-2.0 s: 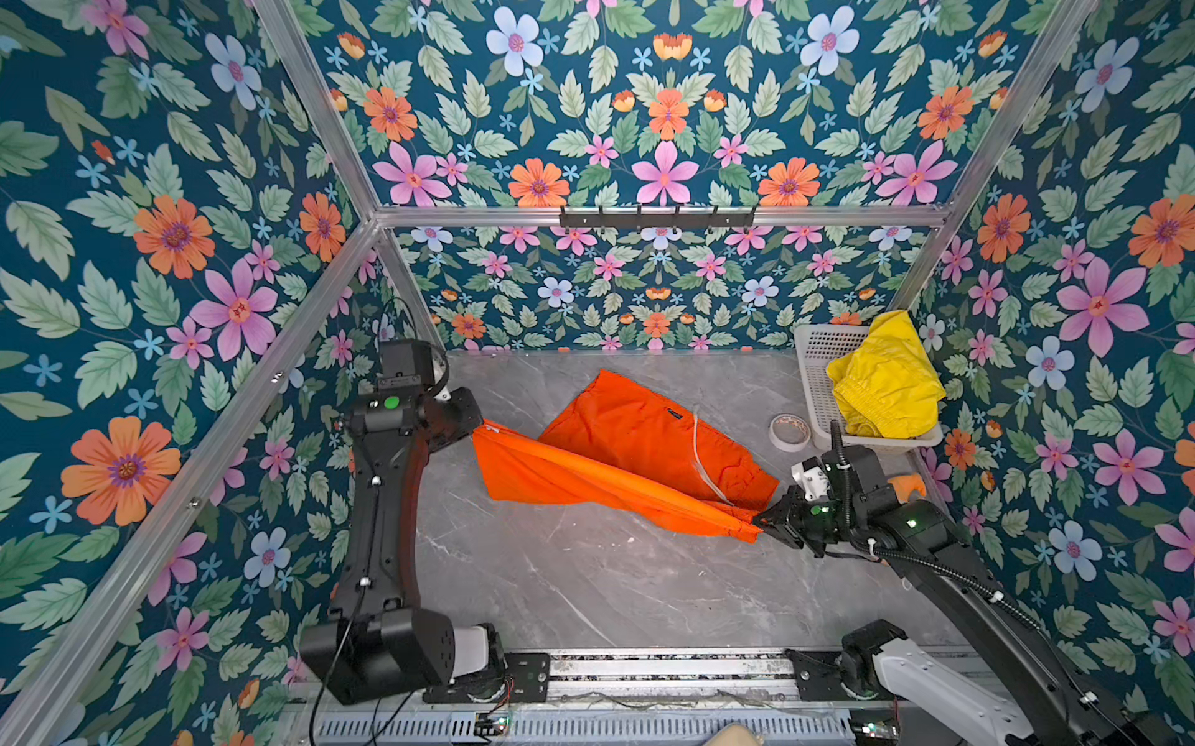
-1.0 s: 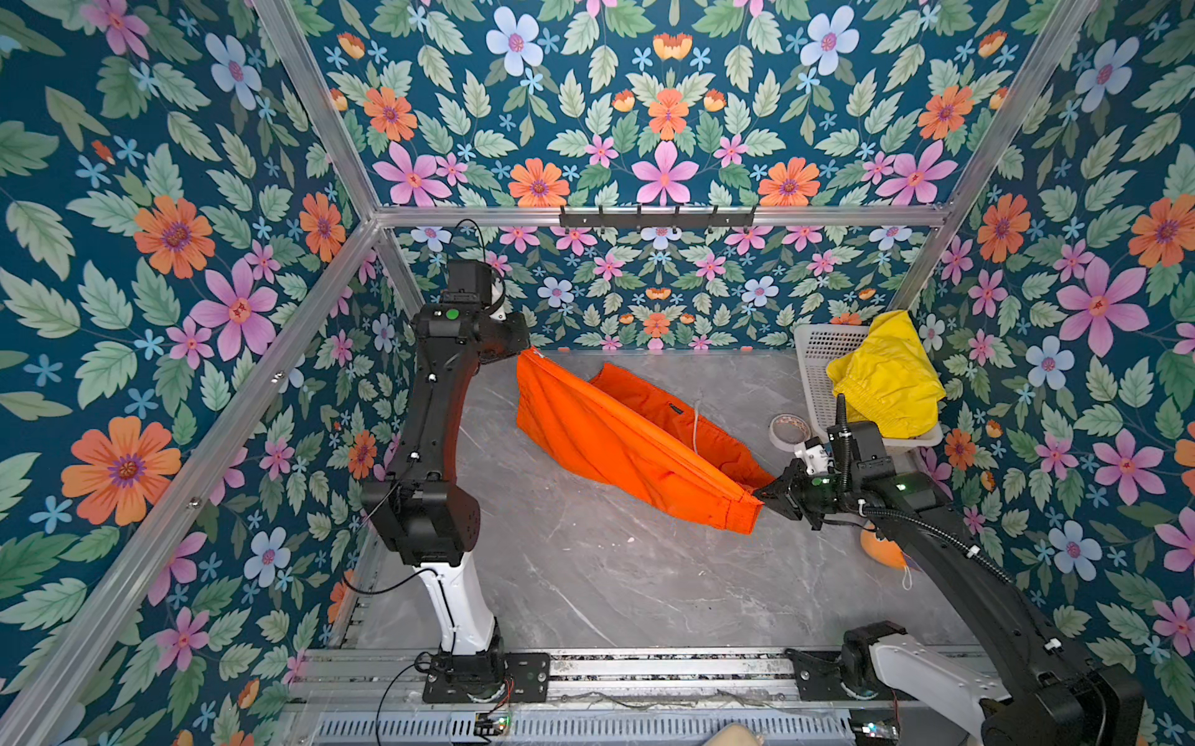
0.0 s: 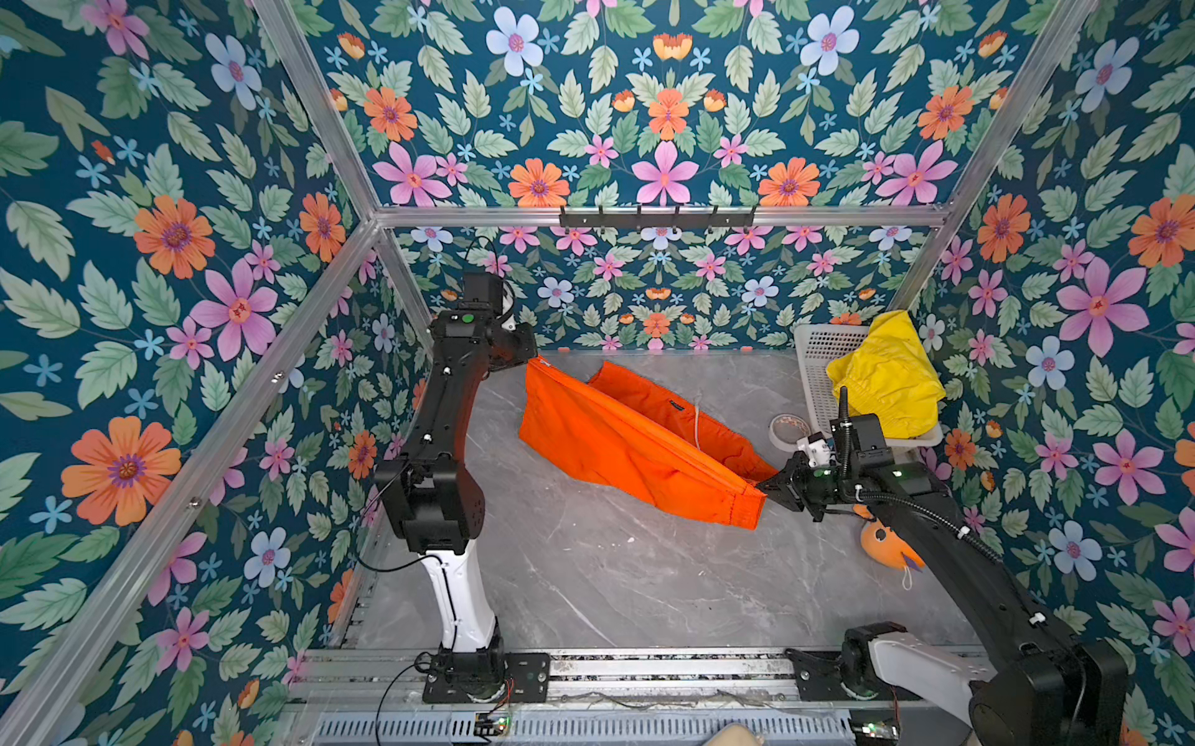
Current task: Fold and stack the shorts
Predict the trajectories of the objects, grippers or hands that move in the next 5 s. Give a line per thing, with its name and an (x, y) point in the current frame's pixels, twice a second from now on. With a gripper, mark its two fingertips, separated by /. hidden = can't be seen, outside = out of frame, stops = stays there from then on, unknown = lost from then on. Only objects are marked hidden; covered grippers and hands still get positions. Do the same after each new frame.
orange shorts: (640, 442) (646, 435) (652, 436) (655, 438) (658, 438) (658, 438) (653, 447) (651, 483) (649, 499) (647, 497) (640, 493)
robot's left gripper: (525, 352)/(525, 352) (552, 334)/(552, 334) (564, 342)/(564, 342) (582, 351)/(582, 351) (567, 339)/(586, 333) (566, 396)/(583, 391) (555, 435)/(570, 428) (531, 495)/(547, 484) (607, 453)/(623, 451) (663, 471)/(677, 472) (629, 439)/(643, 437)
robot's right gripper: (758, 489)/(759, 490) (766, 482)/(767, 484) (766, 479)/(766, 481) (767, 475)/(768, 476) (784, 428)/(795, 449) (734, 460)/(752, 473) (723, 489)/(741, 500) (735, 516)/(752, 525) (722, 489)/(738, 497) (718, 506)/(734, 516) (713, 511)/(727, 520)

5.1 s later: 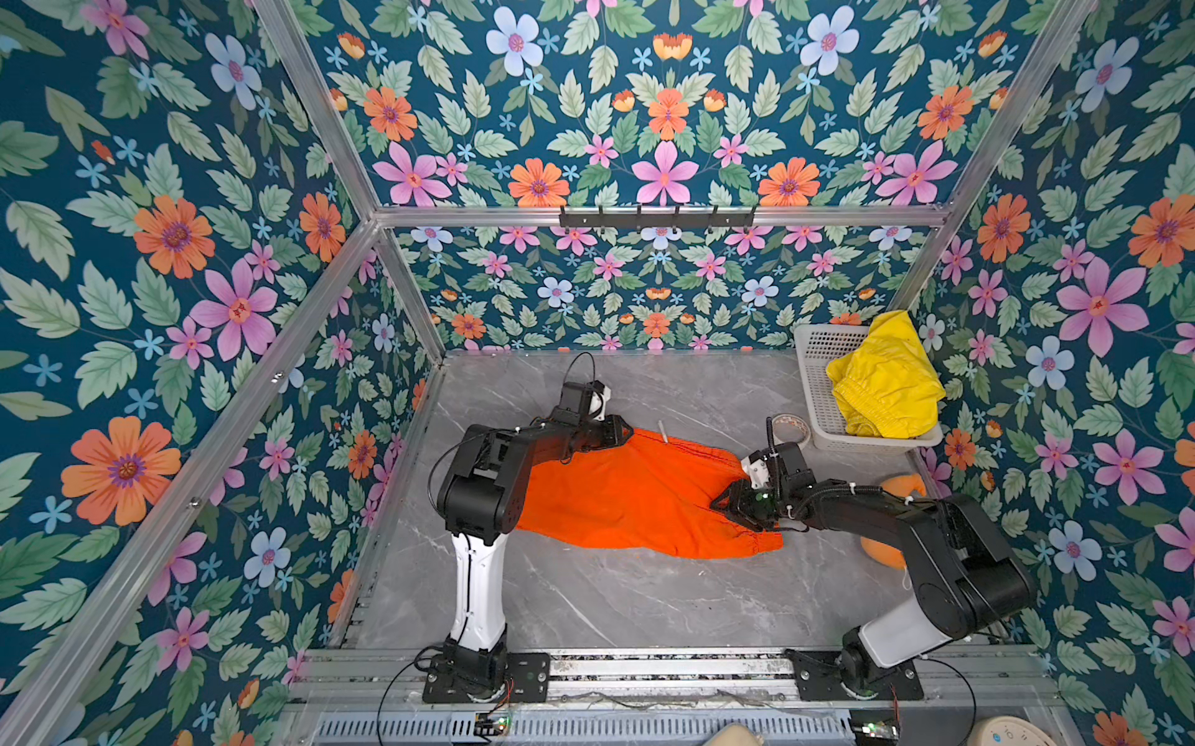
orange shorts: (639, 492) (643, 494) (646, 494) (645, 493) (637, 489) (634, 487) (637, 487) (661, 489) (687, 492) (697, 486) (683, 489)
robot's left gripper: (617, 434)/(631, 431) (614, 416)/(630, 416) (743, 492)/(754, 511) (769, 534)/(774, 566) (760, 534)/(763, 546) (753, 524)/(757, 531) (759, 514)/(763, 522) (713, 465)/(734, 483) (591, 483)/(613, 479) (586, 500)/(604, 496) (596, 493)/(603, 491)
robot's right gripper: (712, 509)/(726, 519) (754, 470)/(771, 485) (814, 493)/(823, 516) (814, 500)/(820, 523) (805, 504)/(811, 528) (771, 496)/(776, 527) (752, 493)/(757, 523) (765, 481)/(767, 485) (790, 465)/(793, 467) (779, 439)/(783, 439) (718, 443)/(721, 442)

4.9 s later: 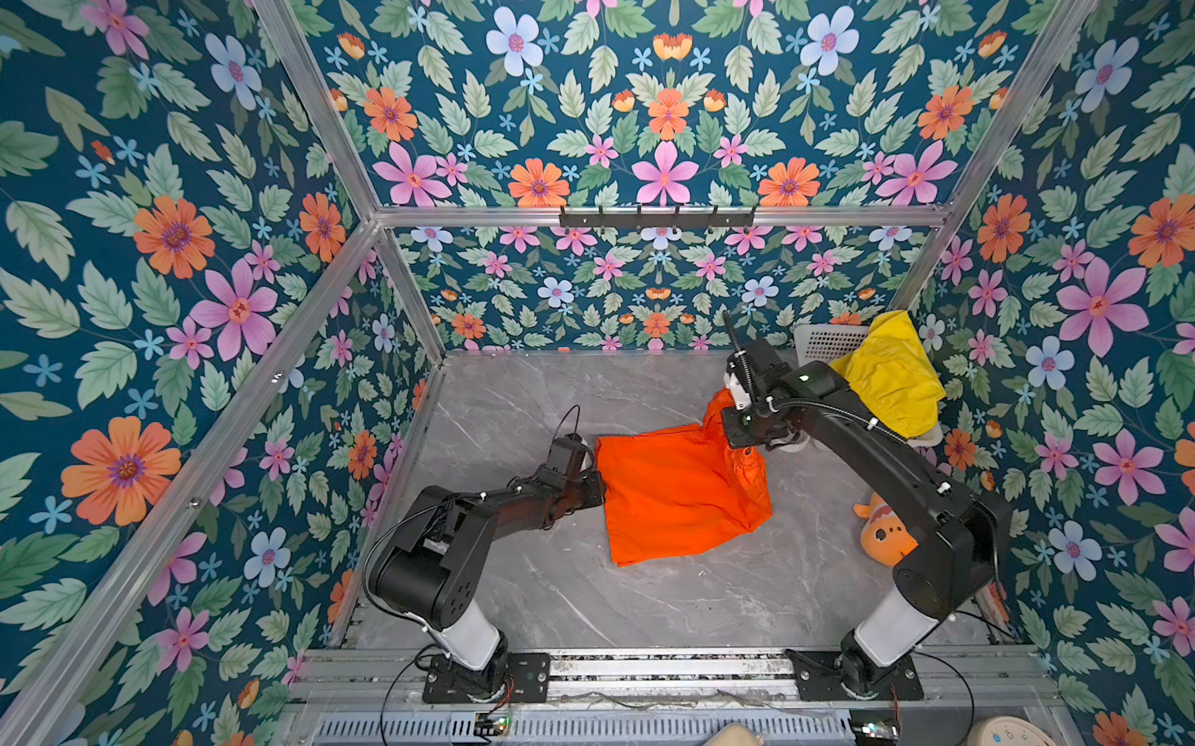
orange shorts: (685, 487) (672, 496) (663, 504) (663, 501) (663, 498) (660, 495) (657, 493) (655, 491) (652, 489) (611, 459) (557, 429)
robot's left gripper: (594, 493)/(603, 492) (599, 494)/(605, 493) (601, 494)/(606, 493) (594, 497)/(605, 494) (596, 472)/(610, 469) (611, 498)/(621, 496) (603, 451)/(625, 450) (579, 493)/(610, 491) (587, 495)/(608, 494) (556, 466)/(565, 465) (501, 426)/(507, 427)
robot's right gripper: (733, 437)/(737, 436) (669, 458)/(673, 456) (644, 471)/(648, 470) (618, 504)/(637, 498) (656, 467)/(680, 471) (675, 497)/(698, 503) (680, 461)/(703, 471) (699, 481)/(724, 491) (703, 482)/(728, 492) (715, 488)/(740, 498) (726, 495)/(752, 506)

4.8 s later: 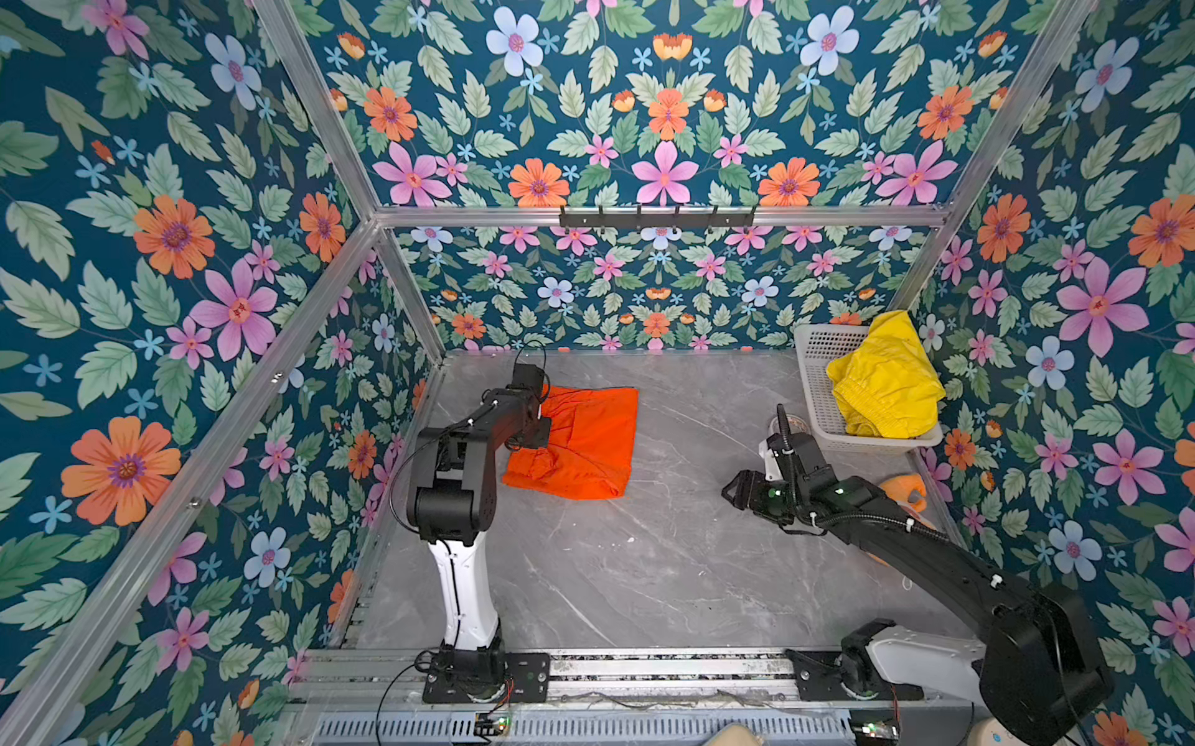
orange shorts: (575, 442) (530, 410) (519, 405) stops
robot's left gripper: (523, 440)/(530, 441) (481, 409)/(487, 410) (457, 392)/(473, 396) (466, 348)/(499, 353) (568, 443)/(598, 445) (594, 441)/(623, 445) (596, 439)/(624, 443) (600, 447)/(628, 450) (601, 448)/(629, 451) (603, 447)/(630, 450) (604, 431)/(631, 434)
robot's right gripper: (722, 493)/(747, 504) (735, 502)/(760, 512) (737, 498)/(763, 508) (750, 464)/(778, 474) (833, 436)/(862, 454) (865, 391)/(905, 413) (875, 381)/(912, 403) (841, 383)/(878, 400) (834, 384)/(874, 390) (842, 395)/(873, 394) (879, 362)/(882, 362)

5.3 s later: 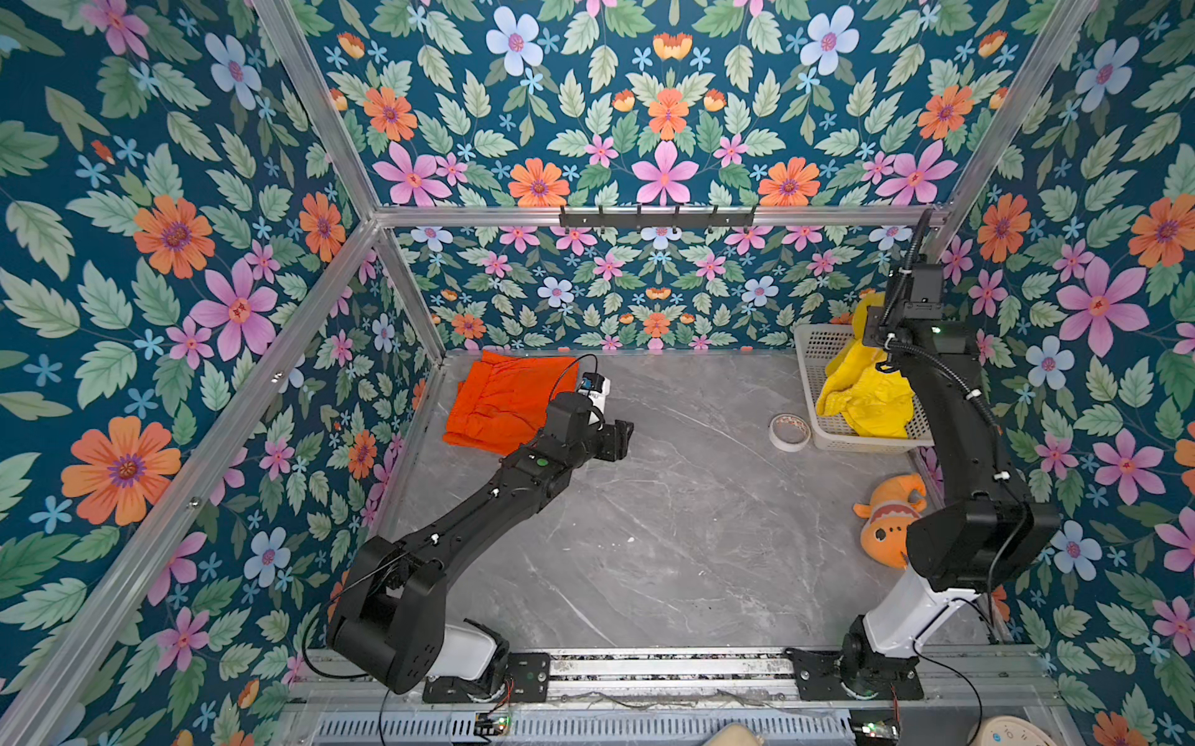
yellow shorts: (872, 375) (877, 332) (777, 377) (662, 436) (647, 489) (667, 491) (666, 490) (660, 483) (645, 467) (651, 453) (670, 464)
robot's left gripper: (604, 422)/(632, 426) (621, 410)/(647, 424) (617, 410)/(643, 433) (596, 419)/(625, 444) (564, 454)/(596, 476) (600, 486)/(624, 516) (606, 485)/(619, 499) (531, 410)/(531, 410) (511, 336)/(511, 336) (584, 336)/(584, 336) (607, 333)/(625, 352)
robot's right gripper: (899, 324)/(902, 324) (942, 245)/(946, 246) (845, 280)/(848, 279) (708, 344)/(709, 342) (715, 434)/(717, 432) (717, 451)/(718, 448) (722, 452)/(722, 449) (749, 446)/(750, 443) (750, 428)/(750, 425) (754, 400)/(755, 400) (770, 398)/(795, 407)

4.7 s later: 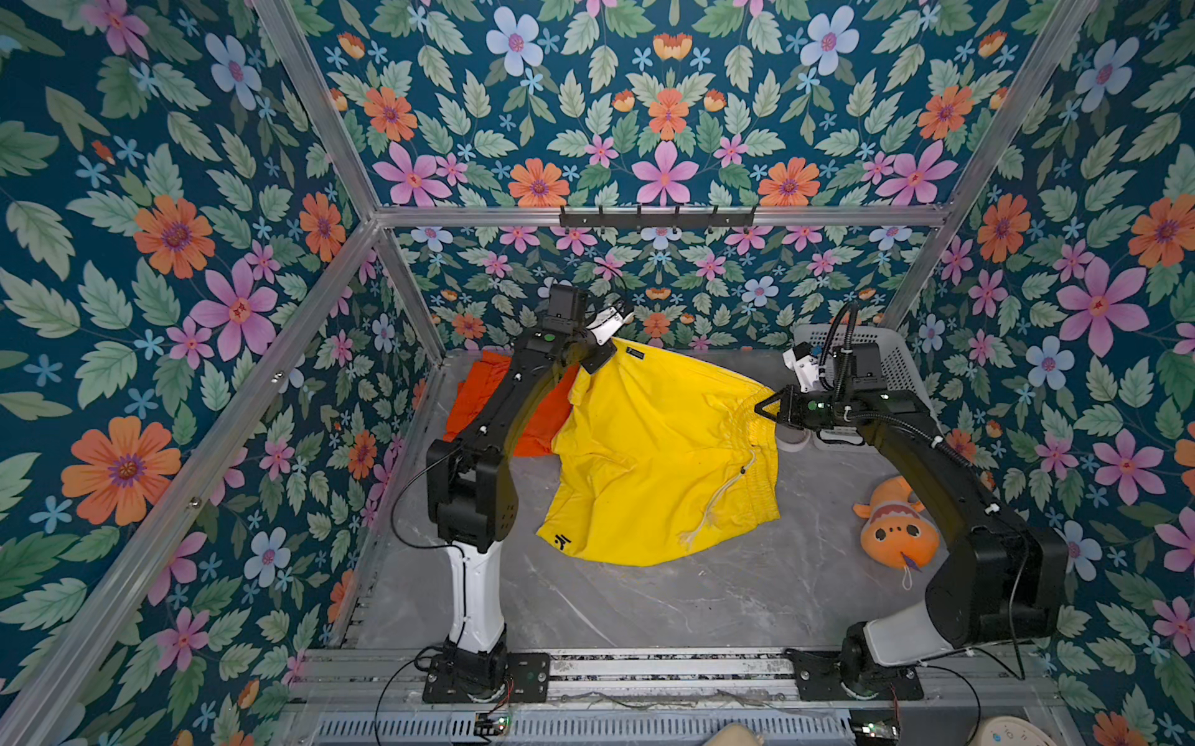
yellow shorts: (659, 455) (676, 468) (676, 468) (676, 468) (673, 464) (670, 462) (670, 462) (673, 466) (674, 466) (671, 444) (646, 431)
roll of tape: (790, 431) hidden hidden hidden hidden hidden hidden hidden hidden (809, 474) (810, 473)
robot's left gripper: (604, 339)/(605, 341) (609, 345)/(628, 365) (630, 477)/(650, 491) (628, 494)/(648, 504) (628, 497)/(648, 507) (630, 494)/(650, 504) (562, 469)/(586, 466) (536, 510)/(552, 500) (545, 507)/(556, 500) (528, 442)/(528, 442) (438, 371)/(438, 371)
robot's right gripper: (758, 408)/(759, 409) (784, 400)/(810, 408) (766, 512)/(790, 526) (766, 513)/(785, 530) (747, 519)/(762, 531) (738, 520)/(748, 528) (750, 492)/(751, 493) (755, 505)/(756, 506) (755, 503)/(756, 504) (771, 456)/(772, 457) (775, 386)/(776, 387)

